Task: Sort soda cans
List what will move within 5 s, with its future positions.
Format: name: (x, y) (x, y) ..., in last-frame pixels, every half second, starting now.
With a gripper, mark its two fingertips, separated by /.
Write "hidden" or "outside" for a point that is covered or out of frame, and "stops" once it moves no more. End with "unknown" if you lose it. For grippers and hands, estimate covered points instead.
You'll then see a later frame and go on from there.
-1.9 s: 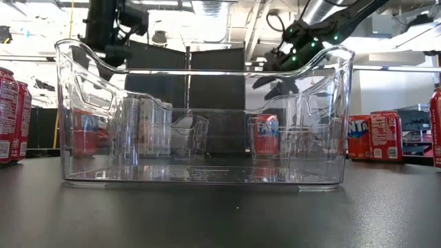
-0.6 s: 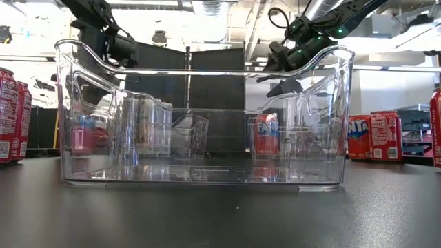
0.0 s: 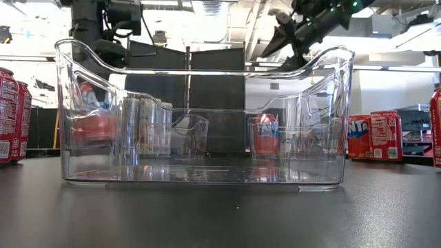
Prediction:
orange Fanta can: (95, 110) (123, 107) (167, 109) (198, 115) (212, 126) (215, 129) (214, 130) (214, 130) (214, 130) (214, 130) (216, 119)
robot's left gripper: (89, 104)/(101, 100) (114, 102)/(126, 95) (161, 102)/(170, 96) (192, 108)/(201, 104) (204, 120)/(209, 118) (214, 118)/(217, 114) (195, 88)/(195, 79) (198, 96)/(197, 87) (207, 97)/(208, 87) (204, 97)/(209, 87) (200, 83)/(209, 74)
robot's right gripper: (261, 57)/(272, 75) (263, 49)/(273, 72) (273, 59)/(285, 80) (277, 60)/(288, 82) (276, 62)/(288, 82) (275, 63)/(286, 81) (235, 71)/(241, 86) (226, 95)/(232, 106) (220, 102)/(224, 111) (210, 107)/(216, 115) (212, 105)/(216, 113)

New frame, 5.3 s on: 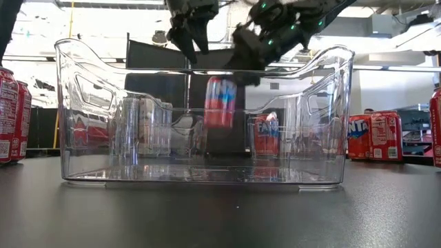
orange Fanta can: (220, 102) (258, 90) (267, 108) (265, 127) (263, 134) (263, 134) (265, 133) (268, 125) (268, 130) (267, 134) (267, 134)
robot's right gripper: (219, 76)/(223, 86) (256, 60)/(262, 69) (263, 88)/(270, 94) (257, 111)/(265, 116) (254, 113)/(262, 118) (255, 114)/(263, 119) (258, 115)/(267, 121) (263, 105)/(274, 112) (259, 113)/(270, 120) (262, 98)/(275, 109) (321, 95)/(346, 99)

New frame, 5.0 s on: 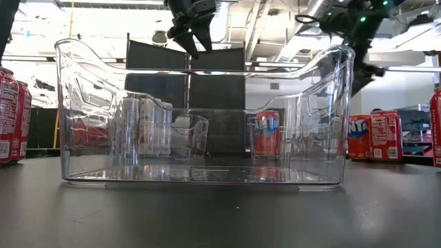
orange Fanta can: (360, 137) (360, 137) (360, 137) (361, 137) (354, 131) (336, 116) (318, 101) (298, 117) (289, 133) stops
robot's left gripper: (199, 60)/(211, 53) (198, 60)/(210, 54) (193, 62)/(205, 56) (191, 63)/(202, 57) (189, 63)/(199, 58) (189, 63)/(199, 58) (189, 63)/(200, 58) (191, 63)/(203, 57) (190, 63)/(203, 57) (191, 64)/(206, 58) (222, 50)/(238, 37)
robot's right gripper: (321, 95)/(346, 99) (343, 112)/(372, 110) (346, 119)/(377, 116) (347, 127)/(378, 124) (350, 129)/(374, 127) (345, 99)/(367, 100) (317, 72)/(335, 75) (289, 105)/(305, 105) (282, 124)/(296, 123) (279, 106)/(297, 106) (323, 55)/(338, 69)

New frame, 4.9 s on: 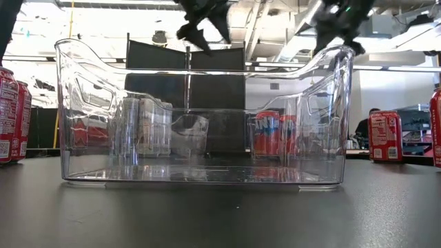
robot's left gripper: (212, 57)/(228, 46) (238, 29)/(253, 12) outside outside outside outside outside outside outside outside outside
robot's right gripper: (311, 61)/(328, 72) (352, 25)/(366, 51) outside outside outside outside outside outside outside outside (364, 9)/(365, 29)

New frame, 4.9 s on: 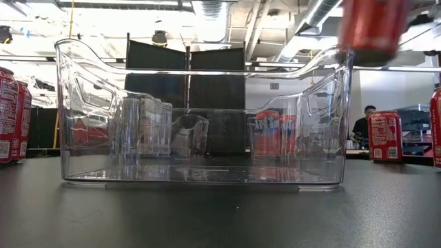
orange Fanta can: (373, 21) (305, 61) (302, 88) (298, 114) (294, 131) (290, 134) stops
robot's left gripper: outside (159, 6)/outside (160, 16)/outside (164, 27)/(183, 13) (148, 28)/(168, 15) (145, 28)/(167, 14) (144, 28)/(167, 15) (158, 45)/(180, 39) (208, 77)/(223, 71) (211, 116)/(224, 114) (210, 121)/(215, 120)
robot's right gripper: outside/(386, 15) (305, 59)/(318, 64) (300, 92)/(314, 93) (291, 111)/(304, 112) (287, 129)/(298, 129) (285, 128)/(298, 131) (284, 123)/(300, 128) (289, 82)/(306, 91) (301, 48)/(315, 61) stops

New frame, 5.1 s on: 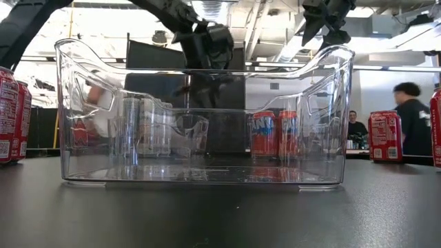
clear plastic bin: (164, 135) (164, 135) (164, 135) (169, 135) (180, 134) (178, 133) (173, 132) stops
slim silver can: (149, 127) (149, 127) (149, 127) (153, 127) (161, 126) (160, 125) (156, 124) stops
slim silver can: (162, 129) (162, 129) (162, 129) (166, 129) (181, 128) stops
robot's left gripper: (212, 118)/(217, 117) (205, 117)/(214, 116) (206, 120)/(211, 120) (208, 125)/(208, 125) (214, 116)/(214, 116) (186, 107)/(187, 107) (170, 99)/(172, 100) (153, 51)/(164, 51) (107, 87)/(119, 86) (123, 109)/(135, 107) (124, 122)/(132, 121)
robot's right gripper: (301, 47)/(316, 60) (301, 47)/(315, 60) (303, 47)/(318, 61) (304, 46)/(318, 60) (304, 45)/(317, 60) (303, 44)/(316, 59) (300, 40)/(314, 57) (294, 33)/(308, 53) stops

